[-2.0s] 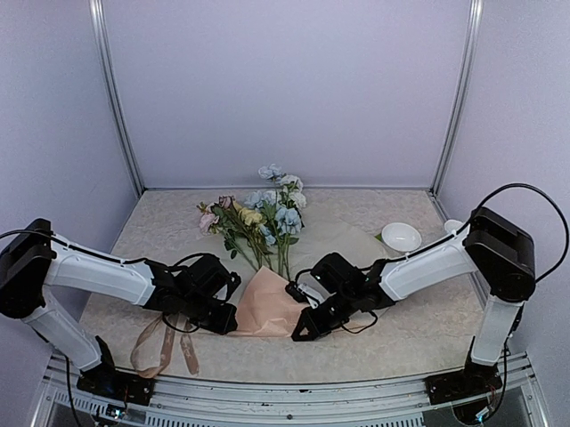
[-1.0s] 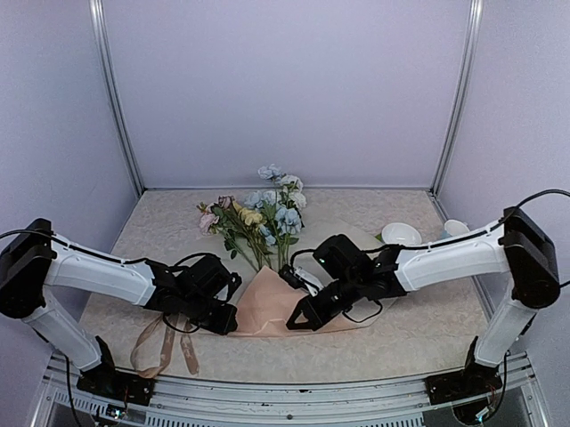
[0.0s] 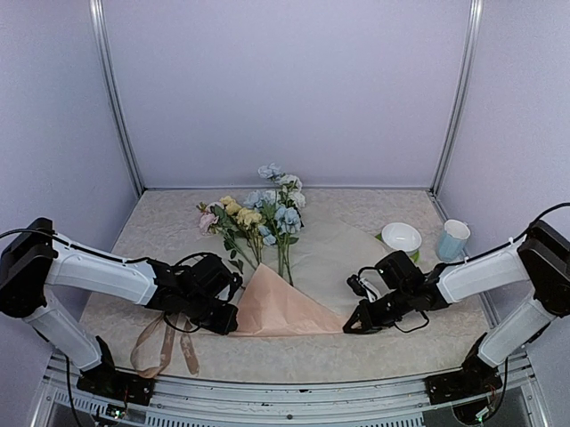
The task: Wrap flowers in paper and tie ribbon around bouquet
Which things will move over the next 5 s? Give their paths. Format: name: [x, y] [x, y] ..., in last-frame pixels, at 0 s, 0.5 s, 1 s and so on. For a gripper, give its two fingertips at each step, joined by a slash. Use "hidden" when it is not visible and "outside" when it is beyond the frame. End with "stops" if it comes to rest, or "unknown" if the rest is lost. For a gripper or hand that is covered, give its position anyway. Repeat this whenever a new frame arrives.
dark mauve flower sprig: hidden hidden hidden hidden hidden [203, 274] [207, 269] [213, 261] [240, 241] [246, 237] [236, 237]
robot's left gripper: [232, 329]/[235, 330] [232, 329]/[235, 330] [232, 329]/[236, 330] [224, 316]/[235, 319] [163, 269]/[178, 254] [163, 283]/[178, 264] [177, 267]/[188, 256] [196, 261]/[197, 260] [238, 234]/[239, 234] [243, 236]/[256, 234] [256, 231]/[271, 235]
robot's right gripper: [346, 329]/[346, 329] [371, 320]/[374, 320] [310, 306]/[323, 301] [307, 315]/[307, 315] [305, 315]/[306, 315] [304, 316]/[304, 316] [304, 318]/[304, 318] [304, 318]/[304, 318] [303, 319]/[303, 319] [305, 321]/[305, 321] [310, 324]/[310, 324]

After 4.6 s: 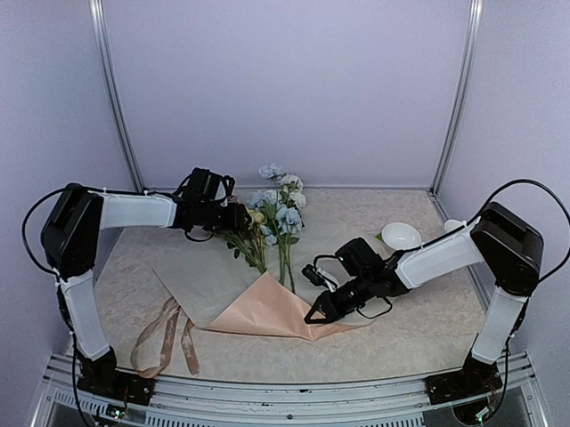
peach wrapping paper: [286, 278] [286, 278] [287, 279] [288, 278] [289, 277] [287, 275] [284, 272] [274, 272] [262, 272] [251, 272] [250, 273]
dark mauve flower sprig: [243, 238] [233, 237] [220, 244] [213, 250] [213, 249] [214, 248] hidden hidden hidden [213, 246] hidden
robot's left gripper: [234, 223]/[251, 221] [258, 285]/[269, 290] [243, 331]/[252, 336] [244, 331]/[252, 336] [249, 327]/[259, 333] [261, 317]/[271, 324] [272, 309]/[281, 315] [271, 309]/[280, 314] [270, 308]/[279, 313] [252, 305]/[264, 309] [236, 272]/[251, 275]
robot's right gripper: [306, 321]/[306, 321] [310, 324]/[310, 324] [312, 320]/[315, 320] [366, 285]/[391, 288] [398, 284]/[418, 294] [391, 280]/[402, 285] [391, 266]/[392, 266] [342, 241]/[342, 241] [268, 254]/[269, 254] [259, 266]/[259, 266] [253, 275]/[253, 275]

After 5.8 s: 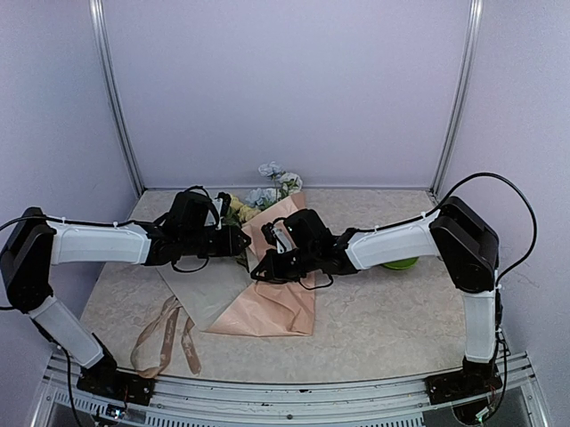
robot's left gripper: [239, 242]/[249, 241] [241, 243]/[254, 241] [254, 244]/[254, 244] [229, 248]/[229, 248] [226, 258]/[226, 258] [229, 249]/[234, 248] [268, 265]/[275, 269] [247, 336]/[255, 340] [261, 332]/[269, 337] [252, 327]/[260, 330] [250, 326]/[259, 330]
robot's right gripper: [252, 276]/[252, 277] [252, 276]/[252, 276] [252, 276]/[252, 276] [243, 280]/[252, 280] [280, 318]/[285, 316] [294, 337]/[298, 336] [293, 337]/[296, 336] [292, 336]/[295, 335] [290, 335]/[295, 334] [293, 320]/[299, 318] [304, 308]/[317, 305]

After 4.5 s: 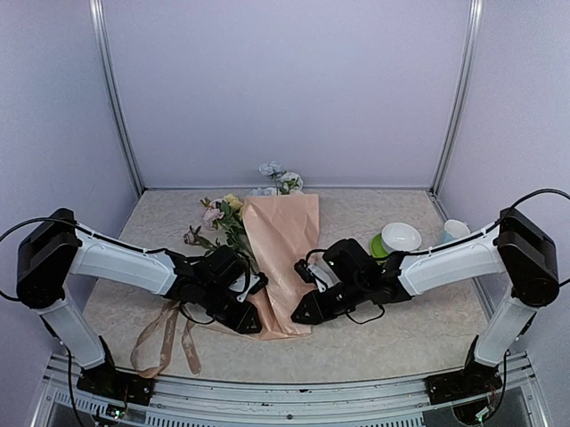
peach wrapping paper: [255, 270] [255, 271] [254, 271] [253, 271] [253, 270] [254, 270] [258, 270] [263, 270] [268, 270] [274, 270] [281, 270]
robot's left gripper: [252, 327]/[260, 330] [249, 326]/[259, 330] [251, 314]/[262, 318] [254, 300]/[266, 304] [233, 287]/[247, 291] [264, 321]/[274, 329] [228, 293]/[248, 298] [247, 319]/[256, 323] [267, 305]/[267, 306] [278, 298]/[278, 298] [280, 286]/[280, 286]
robot's right gripper: [293, 318]/[300, 316] [304, 309]/[317, 306] [298, 311]/[311, 307] [291, 320]/[302, 316] [286, 321]/[295, 318] [284, 321]/[294, 317] [288, 321]/[298, 317] [291, 307]/[307, 302] [298, 277]/[317, 274] [328, 287]/[353, 288] [338, 296]/[361, 298]

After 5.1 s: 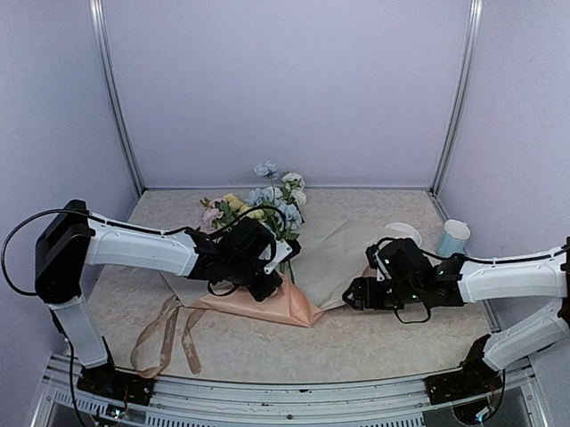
robot's left gripper: [278, 283]/[278, 283] [279, 283]/[279, 283] [276, 278]/[276, 278] [281, 317]/[281, 317] [278, 309]/[278, 309] [264, 295]/[264, 295] [264, 298]/[264, 298] [264, 299]/[264, 299] [263, 298]/[263, 298] [241, 279]/[254, 289] [295, 304]/[302, 312]
robot's right gripper: [344, 296]/[368, 298] [349, 284]/[369, 278] [295, 308]/[307, 290] [300, 284]/[311, 272] [313, 317]/[322, 313] [321, 321]/[329, 317] [315, 310]/[324, 303] [321, 328]/[325, 325] [332, 328]/[332, 328] stops

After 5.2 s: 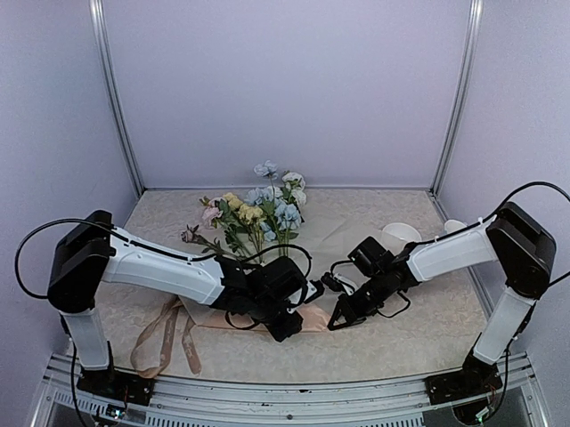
peach wrapping paper: [289, 275] [289, 275] [289, 275] [289, 275] [289, 274] [290, 274] [290, 274] [290, 274] [290, 273] [276, 272] [270, 270]
robot's left gripper: [293, 323]/[299, 330] [251, 329]/[257, 333] [221, 331]/[226, 332] [188, 330]/[196, 328] [203, 291]/[211, 290] [249, 307]/[258, 309] [254, 306]/[262, 309] [255, 306]/[263, 308] [257, 305]/[265, 308] [259, 303]/[268, 306] [262, 302]/[270, 304]
robot's right gripper: [331, 327]/[331, 327] [330, 327]/[330, 327] [330, 327]/[330, 327] [329, 327]/[330, 327] [330, 327]/[330, 327] [330, 326]/[330, 326] [347, 292]/[359, 290] [387, 278]/[405, 287] [383, 273]/[383, 273] [337, 231]/[337, 231] [314, 236]/[329, 240]

